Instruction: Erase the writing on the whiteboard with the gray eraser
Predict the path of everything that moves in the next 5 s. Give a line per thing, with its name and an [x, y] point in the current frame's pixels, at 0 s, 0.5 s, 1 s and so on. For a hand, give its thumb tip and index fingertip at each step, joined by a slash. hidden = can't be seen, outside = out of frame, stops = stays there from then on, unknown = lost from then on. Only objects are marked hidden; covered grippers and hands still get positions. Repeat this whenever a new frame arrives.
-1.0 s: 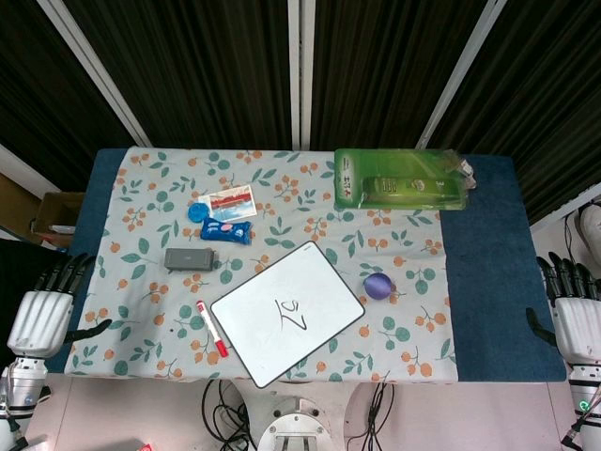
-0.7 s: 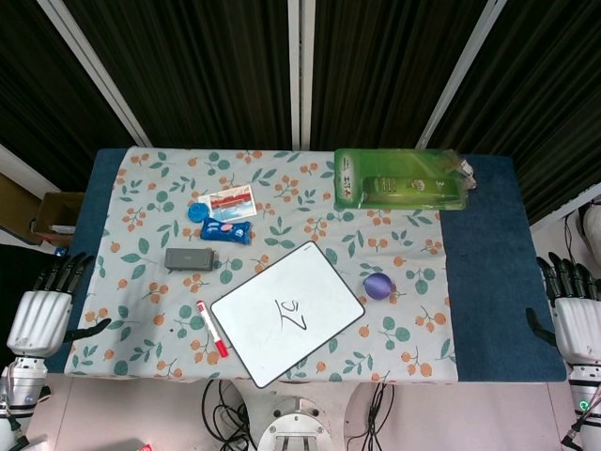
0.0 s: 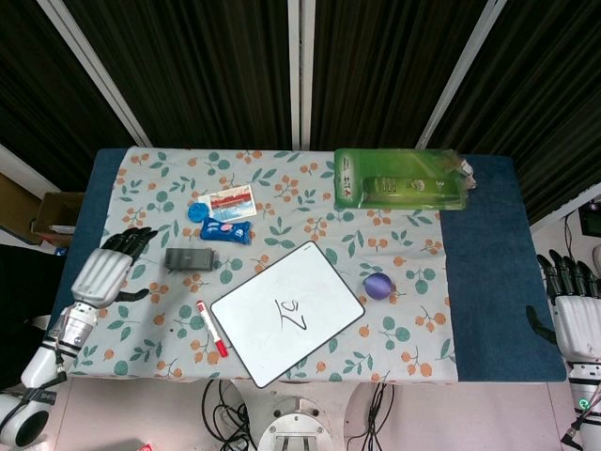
gray eraser: [189, 259] [189, 259] [189, 259] [189, 258] [189, 258] [206, 256] [254, 294] [282, 334] [286, 334] [292, 325] [281, 299]
left robot hand: [148, 291]/[157, 231] [180, 278]/[191, 230] [192, 270]/[200, 235] [190, 269]/[195, 242] [190, 269]/[193, 245] [206, 267]/[209, 242] [250, 306]/[259, 282] [274, 345]/[291, 321] [280, 344]/[296, 321] [286, 335]/[300, 313] [277, 311]/[288, 287]
right robot hand: [529, 305]/[538, 255] [532, 305]/[541, 254] [533, 305]/[544, 255] [533, 305]/[545, 255] [532, 305]/[544, 255] [530, 304]/[541, 255] [536, 306]/[547, 255] [541, 304]/[554, 254] stops
human hand: outside outside [41, 224]/[39, 238] [41, 242]/[40, 253] [50, 224]/[43, 234] [37, 267]/[46, 279] [16, 237]/[15, 254] [28, 164]/[23, 175] outside outside outside

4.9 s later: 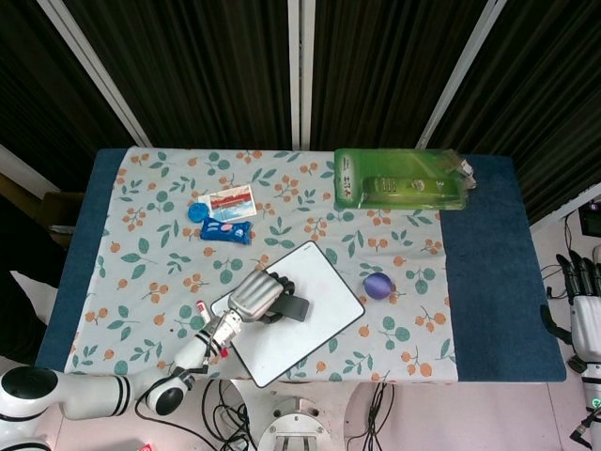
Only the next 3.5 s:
gray eraser: [285, 304] [272, 285] [279, 293] [287, 315] [271, 329] [212, 269] [162, 265] [167, 270]
left robot hand: [280, 316]/[292, 292] [269, 296]/[277, 273] [276, 305]/[285, 281] [283, 327]/[295, 303] [266, 341]/[279, 317] [211, 281]/[214, 256] [163, 279]/[163, 248] [167, 288]/[168, 234]
human hand: outside outside outside [25, 221]/[11, 231] [22, 189]/[17, 200] [11, 266]/[9, 282] [19, 242]/[9, 252] [30, 201]/[20, 210]

